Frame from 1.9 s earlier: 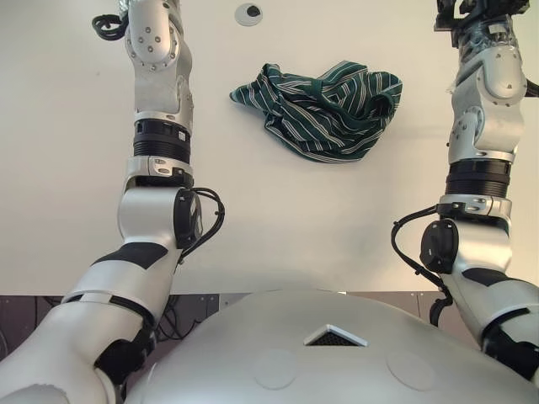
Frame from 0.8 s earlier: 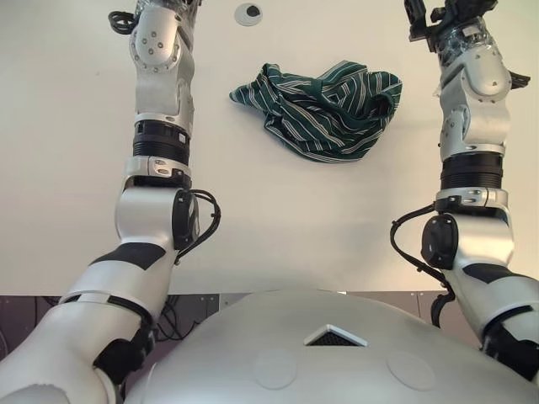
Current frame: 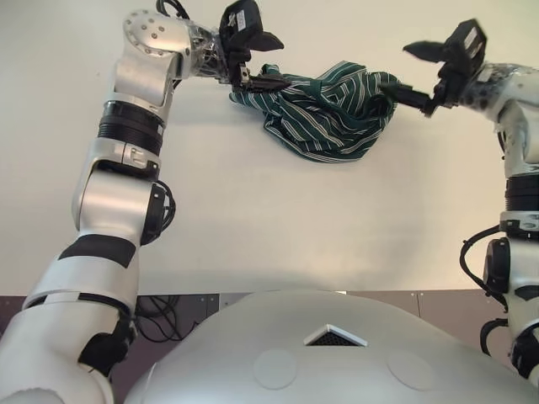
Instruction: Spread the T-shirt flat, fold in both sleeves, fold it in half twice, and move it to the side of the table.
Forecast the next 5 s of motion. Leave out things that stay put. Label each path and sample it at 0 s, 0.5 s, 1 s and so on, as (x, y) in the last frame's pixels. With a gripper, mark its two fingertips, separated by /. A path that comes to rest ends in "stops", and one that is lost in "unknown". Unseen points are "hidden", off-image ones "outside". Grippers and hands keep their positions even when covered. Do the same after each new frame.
green striped T-shirt: (324, 111) (324, 111) (324, 111) (324, 111) (324, 111) (319, 85) (313, 59) (306, 38) (296, 39) (287, 40) (291, 126)
left gripper: (284, 46)/(291, 82) (297, 74)/(296, 107) (299, 79)/(301, 104) (301, 83)/(305, 101) (303, 88)/(309, 98) outside outside outside outside outside outside
right gripper: (379, 87)/(403, 48) (371, 108)/(392, 72) (375, 111)/(394, 78) (380, 115)/(396, 84) (385, 119)/(398, 90) outside outside outside outside outside outside

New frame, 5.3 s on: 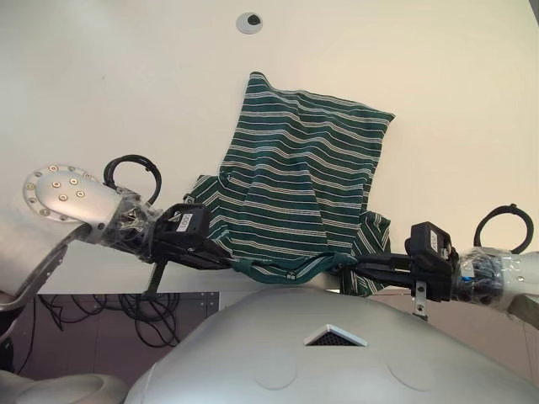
green striped T-shirt: (296, 190) (295, 195) (293, 200) (299, 181) (298, 169) (294, 161) (293, 163) (294, 160) (290, 158) stops
left gripper: (232, 258)/(232, 266) (247, 166)/(252, 177) (262, 74)/(272, 88) (262, 81)/(261, 85) (228, 42)/(237, 44) (189, 12)/(209, 15) (196, 146)/(210, 162) (204, 176)/(214, 192) (165, 133)/(182, 143) (127, 86)/(151, 91) (133, 82)/(155, 86)
right gripper: (348, 267)/(352, 259) (352, 186)/(362, 177) (355, 104)/(371, 94) (354, 96)/(360, 90) (368, 65)/(380, 58) (387, 52)/(406, 43) (405, 164)/(427, 155) (389, 191)/(409, 181) (399, 186)/(418, 181) (411, 178)/(428, 179) (401, 176)/(408, 178)

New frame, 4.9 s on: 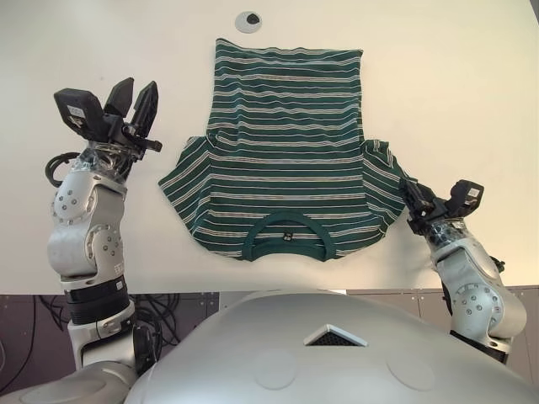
left gripper: (132, 77)/(155, 81) (136, 103)/(157, 106) (141, 111)/(162, 115) (142, 126)/(163, 128) (153, 174)/(168, 169) (165, 172)/(176, 171) (171, 140)/(180, 142) (221, 174)/(224, 178) (230, 167)/(236, 177) (205, 167)/(217, 181) (198, 221)/(205, 230)
right gripper: (402, 178)/(409, 180) (398, 172)/(405, 171) (339, 183)/(345, 181) (346, 180)/(354, 174) (434, 105)/(447, 105) (427, 110)/(440, 111) (409, 123)/(423, 124) (393, 136)/(407, 137) (384, 147)/(399, 146) (376, 191)/(390, 188) (352, 242)/(362, 237)

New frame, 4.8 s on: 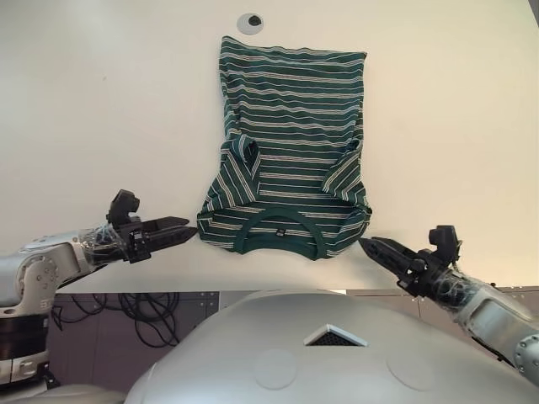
green striped T-shirt: (291, 151) (291, 151) (290, 154) (281, 166) (279, 133) (277, 101) (277, 99) (277, 97) (278, 91) stops
left gripper: (190, 221)/(198, 230) (210, 221)/(216, 231) (215, 231)/(216, 237) (208, 237)/(210, 244) (211, 139)/(213, 146) (213, 42)/(217, 49) (226, 56)/(233, 65) (238, 70)/(248, 82) (232, 89)/(241, 108) (311, 74)/(324, 95) (336, 104)/(351, 123)
right gripper: (359, 239)/(371, 237) (342, 247)/(348, 238) (342, 245)/(347, 239) (353, 231)/(358, 226) (342, 146)/(346, 140) (330, 61)/(334, 54) (331, 70)/(336, 62) (331, 79)/(338, 70) (352, 82)/(361, 74) (375, 65)/(386, 60) (378, 61)/(391, 57)

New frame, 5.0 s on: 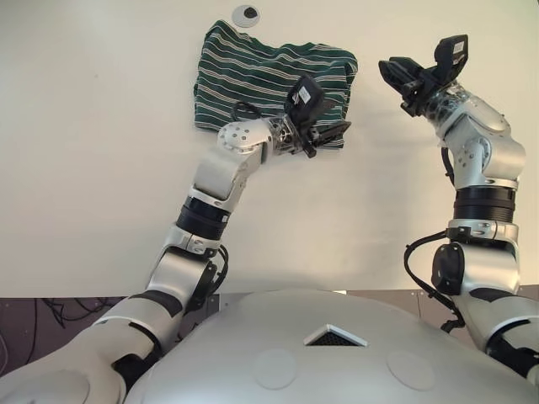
green striped T-shirt: (275, 90) (278, 98) (252, 140) (250, 147) (249, 151) (249, 151) (249, 151) (258, 149) (267, 146) (274, 144) (274, 146)
left gripper: (336, 104)/(351, 123) (339, 157)/(342, 162) (240, 205)/(232, 230) (217, 119)/(224, 143) (211, 71)/(226, 94) (229, 81)/(244, 102) (248, 91)/(261, 109) (251, 59)/(264, 74) (253, 28)/(268, 38) (253, 16)/(269, 23) (249, 80)/(261, 87)
right gripper: (378, 61)/(391, 57) (380, 62)/(392, 59) (402, 59)/(414, 56) (338, 78)/(349, 71) (306, 81)/(315, 71) (322, 57)/(331, 48) (339, 33)/(346, 25) (347, 51)/(355, 44) (356, 68)/(365, 63) (360, 91)/(369, 86) (347, 132)/(355, 126)

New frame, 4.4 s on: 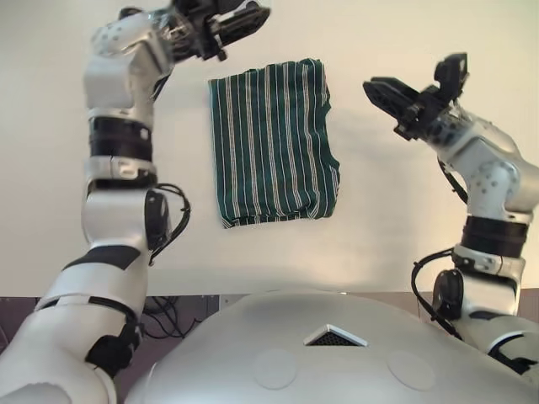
green striped T-shirt: (274, 144) (274, 145) (275, 147) (275, 148) (276, 149) (276, 149) (275, 138) (274, 123) (271, 112) (266, 105) (260, 97)
left gripper: (254, 3)/(270, 10) (250, 67)/(262, 74) (245, 132)/(254, 137) (240, 197)/(246, 201) (242, 203)/(246, 208) (243, 210)/(245, 215) (242, 181)/(244, 187) (240, 144)/(243, 150) (236, 115)/(239, 121) (229, 102)/(232, 108) (220, 85)/(225, 90)
right gripper: (363, 82)/(372, 77) (349, 123)/(358, 118) (336, 164)/(343, 159) (323, 205)/(328, 199) (322, 203)/(327, 198) (321, 202)/(325, 197) (319, 163)/(322, 158) (316, 116)/(319, 110) (308, 80)/(312, 74) (299, 74)/(304, 68) (321, 53)/(330, 46)

